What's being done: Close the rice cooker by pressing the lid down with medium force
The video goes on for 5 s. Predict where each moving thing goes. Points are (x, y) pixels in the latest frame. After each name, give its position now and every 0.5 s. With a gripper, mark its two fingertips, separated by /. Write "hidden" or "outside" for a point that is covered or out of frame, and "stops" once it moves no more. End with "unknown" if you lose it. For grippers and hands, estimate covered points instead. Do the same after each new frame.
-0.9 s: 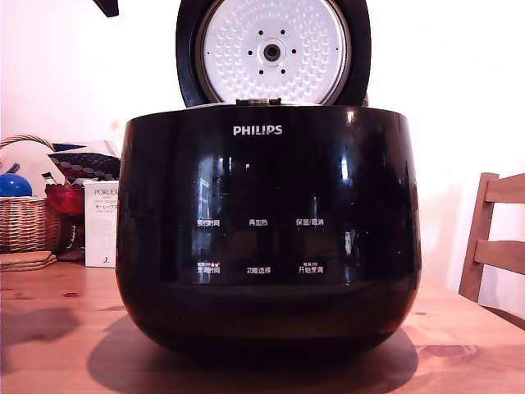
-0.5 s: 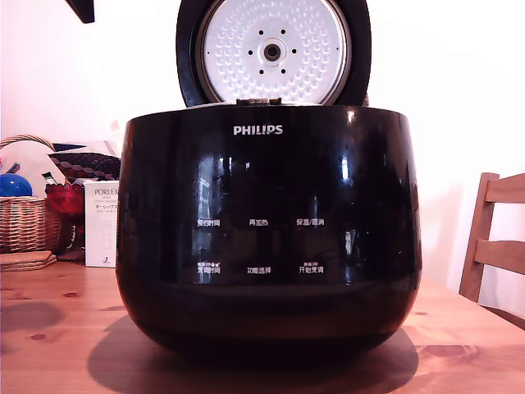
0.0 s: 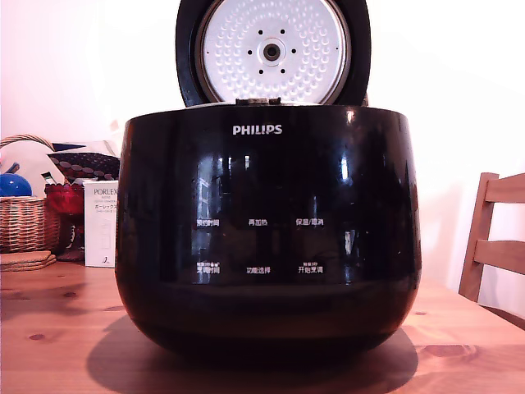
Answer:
black rice cooker lid: (272, 47) (272, 47) (272, 46) (271, 45) (270, 44) (269, 44) (267, 52) (267, 56) stops
black robot gripper: outside outside outside outside outside outside (238, 33)/(244, 28) (233, 23)/(240, 18) (226, 21)/(232, 16) (219, 28)/(225, 23) (212, 35)/(218, 30)

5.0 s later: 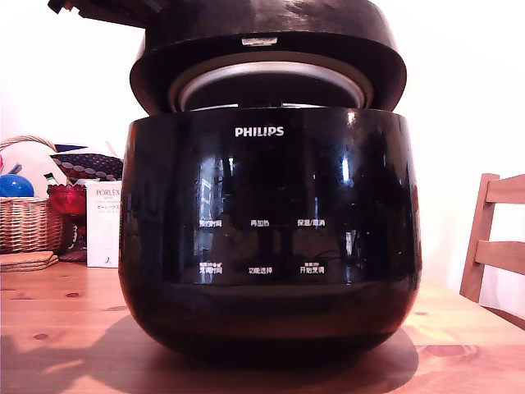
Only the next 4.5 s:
black rice cooker lid: (268, 60) (269, 70) (269, 79) (270, 82) (270, 84) (268, 76) (268, 58) (268, 75) (269, 82) (269, 82)
black robot gripper: (212, 35)/(218, 30) (210, 49)/(217, 44) (204, 61)/(211, 57) (180, 69)/(188, 64) (169, 73)/(176, 69) (202, 54)/(208, 50) outside (184, 66)/(191, 61) (191, 66)/(198, 61) (199, 64)/(207, 60)

